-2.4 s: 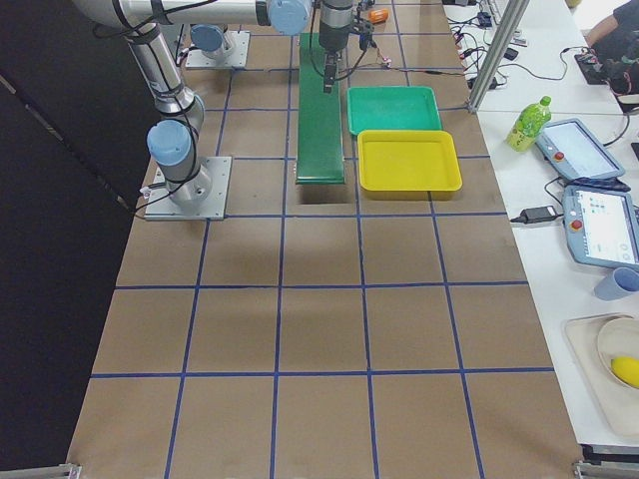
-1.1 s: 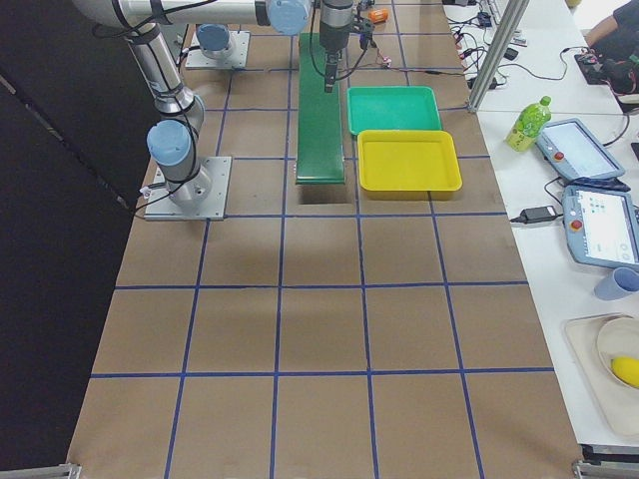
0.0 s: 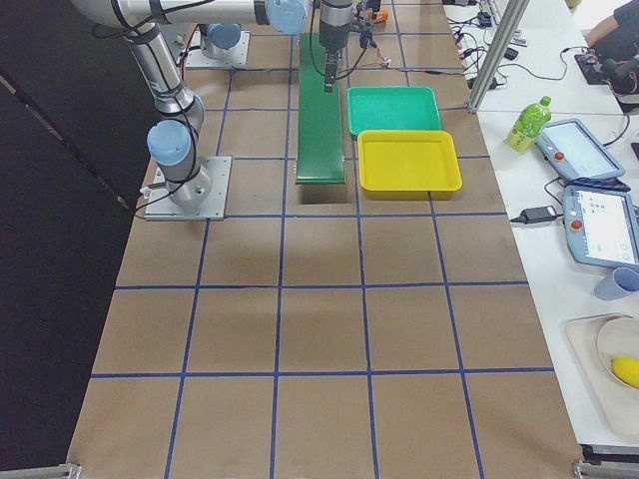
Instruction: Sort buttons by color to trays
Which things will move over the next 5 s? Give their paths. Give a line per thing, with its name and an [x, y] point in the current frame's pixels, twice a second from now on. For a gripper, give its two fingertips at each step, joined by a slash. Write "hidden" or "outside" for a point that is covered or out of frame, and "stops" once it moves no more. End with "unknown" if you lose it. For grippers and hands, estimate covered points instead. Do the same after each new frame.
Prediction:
orange cylinder with white print: [377, 16] [377, 16] [377, 16] [376, 11] [361, 17] [340, 27] [320, 37] [318, 43] [318, 46] stops
robot's left gripper: [368, 10]/[371, 20] [368, 11]/[371, 21] [370, 16]/[373, 25] [369, 15]/[372, 20] [355, 9]/[361, 14] [328, 24]/[337, 28] [314, 39]/[324, 44] [310, 39]/[321, 44] [315, 23]/[333, 32] [322, 0]/[335, 10] outside

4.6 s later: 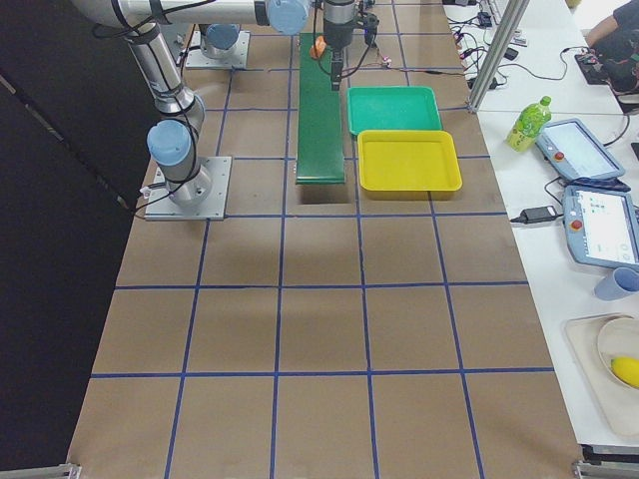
orange cylinder with white print: [318, 47] [318, 50] [318, 53] [318, 56] [318, 59] [318, 62] [318, 65] [318, 68] [318, 70] [318, 73] [318, 76]
robot's left gripper: outside/[335, 6] outside outside/[365, 5] [361, 4]/[365, 11] [358, 5]/[360, 8] [352, 0]/[355, 4] [333, 15]/[336, 18] [319, 35]/[320, 40] [320, 37]/[322, 44] [329, 5]/[333, 15] outside

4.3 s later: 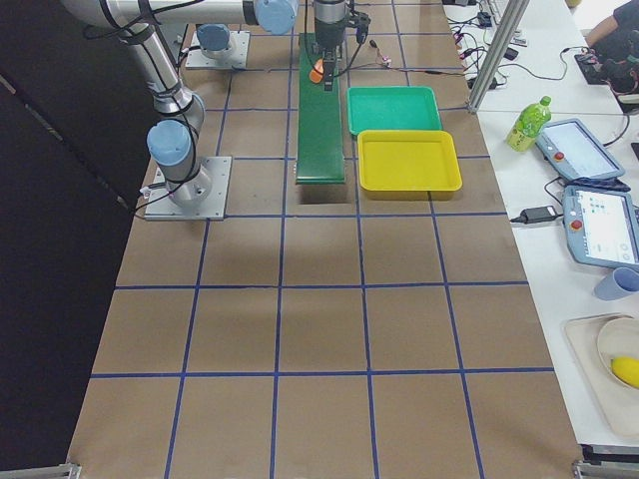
orange cylinder with white print: [318, 72] [318, 75] [318, 78] [318, 82] [318, 85] [318, 87] [318, 89] [318, 92] [318, 95] [318, 99] [318, 102]
green push button: [321, 47] [321, 50] [321, 53] [321, 55] [321, 58] [321, 61] [321, 63] [321, 66] [321, 69] [321, 73] [321, 75]
robot's left gripper: [325, 17]/[330, 28] outside outside outside/[344, 5] [346, 3]/[342, 7] outside [339, 5]/[339, 9] [329, 31]/[329, 36] [323, 42]/[324, 48] [327, 25]/[330, 37] outside/[330, 7]
robot's right gripper: [330, 71]/[328, 90] [330, 71]/[328, 90] [330, 71]/[328, 90] [330, 71]/[328, 91] [330, 72]/[328, 91] [333, 70]/[331, 90] [335, 76]/[334, 96] [336, 79]/[335, 98] [335, 82]/[333, 101] stops

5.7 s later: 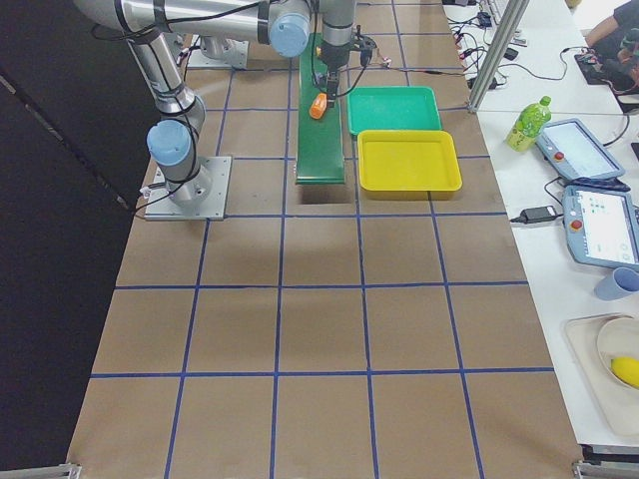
orange cylinder with white print: [318, 106] [318, 109] [318, 112] [318, 115] [319, 118] [319, 122] [319, 125] [319, 129] [319, 132] [319, 136] [319, 140]
green push button: [321, 79] [321, 82] [321, 85] [321, 88] [321, 91] [321, 94] [321, 96] [322, 99] [322, 102] [322, 104] [335, 100]
yellow push button: [324, 52] [324, 55] [324, 57] [324, 60] [325, 63] [325, 66] [325, 68] hidden hidden hidden hidden
robot's left gripper: outside outside/[320, 1] outside outside [326, 6]/[325, 11] [320, 26]/[314, 30] [319, 36]/[309, 38] [323, 39]/[307, 42] [330, 21]/[311, 27] [322, 0]/[309, 7] outside
robot's right gripper: [331, 87]/[329, 106] [335, 87]/[333, 107] [334, 87]/[332, 107] [331, 90]/[329, 109] [329, 90]/[327, 110] [332, 83]/[330, 103] [331, 80]/[329, 99] [326, 81]/[323, 98] [323, 88]/[320, 105] [317, 98]/[314, 114] [317, 106]/[316, 113]

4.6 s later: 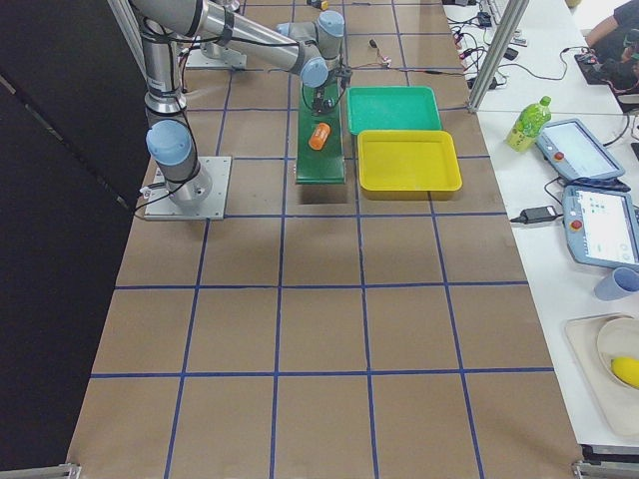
orange cylinder with white print: [319, 137] [319, 141] [319, 145] [319, 148] [319, 152] [319, 156] [319, 161] [320, 167] [320, 174] [320, 181] [316, 191]
green push button: [323, 105] [339, 99] [355, 94] [373, 99] [392, 114] [390, 115] [391, 120] stops
yellow push button: hidden hidden hidden [326, 87] [326, 90] [326, 94] [326, 97] [326, 100] [326, 103] [326, 106] [326, 109]
robot's left gripper: outside/[308, 5] outside outside/[315, 3] [319, 5]/[313, 11] [317, 2]/[314, 5] [321, 5]/[320, 9] [315, 31]/[316, 36] [313, 43]/[316, 50] [318, 20]/[322, 31] outside outside
robot's right gripper: [317, 99]/[314, 115] [318, 106]/[317, 112] [336, 89]/[335, 95] [375, 101]/[374, 108] [388, 114]/[387, 121] [385, 114]/[385, 120] [386, 113]/[386, 122] [388, 99]/[387, 118] [367, 79]/[365, 98] [344, 83]/[341, 101] [336, 93]/[333, 111]

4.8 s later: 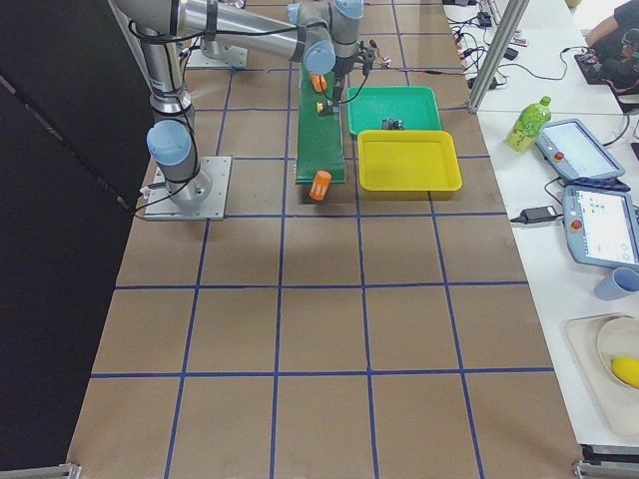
orange cylinder with white print: [321, 185] [312, 197] [304, 210] [300, 217] stops
yellow push button: [326, 108] [326, 111] [326, 114] [338, 124] [362, 140] [386, 157] [400, 167] stops
plain orange cylinder: [318, 81] hidden hidden hidden hidden hidden hidden [318, 102] [319, 105] [319, 108] [319, 112]
green push button: hidden hidden hidden hidden hidden hidden [318, 69] hidden [318, 78] stops
robot's left gripper: outside outside outside outside outside outside outside [320, 22]/[322, 27] [318, 37]/[319, 42] [317, 43]/[316, 50] [326, 12]/[325, 25]
robot's right gripper: [337, 87]/[334, 106] [337, 98]/[333, 117] [334, 109]/[332, 124] [338, 111]/[336, 118] [372, 113]/[371, 120] [403, 147]/[403, 155] [401, 149]/[400, 162] [384, 115]/[383, 136] [348, 75]/[346, 95] [331, 73]/[329, 93] [324, 79]/[322, 100]

